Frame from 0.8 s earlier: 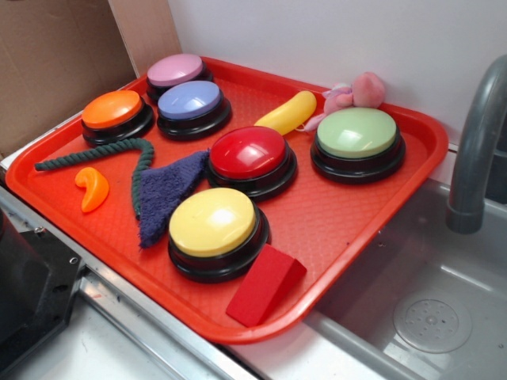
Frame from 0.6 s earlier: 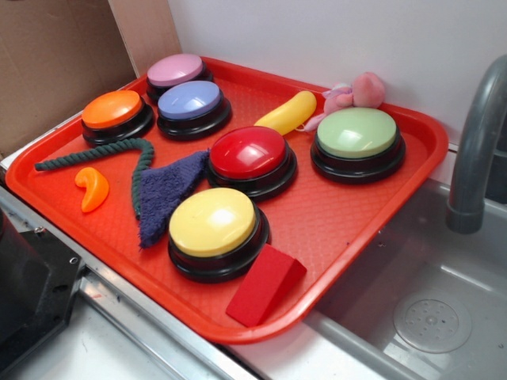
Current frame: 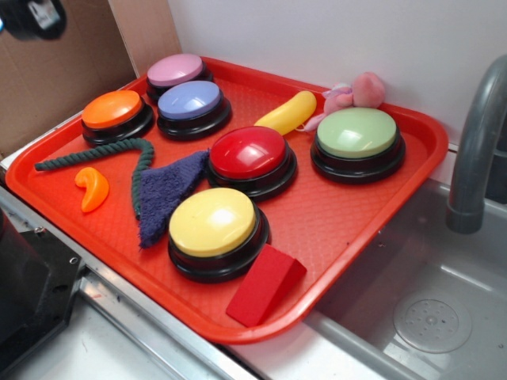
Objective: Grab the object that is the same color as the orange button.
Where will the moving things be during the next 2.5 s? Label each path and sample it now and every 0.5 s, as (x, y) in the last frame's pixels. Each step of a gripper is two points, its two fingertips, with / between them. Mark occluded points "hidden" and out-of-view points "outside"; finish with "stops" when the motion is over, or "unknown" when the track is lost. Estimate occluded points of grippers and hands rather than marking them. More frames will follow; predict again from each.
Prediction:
black robot gripper: (0, 33)/(33, 36) (17, 103)/(78, 93) (39, 144)/(97, 133) (61, 186)/(116, 173) (79, 191)/(119, 182) (83, 188)/(116, 182)

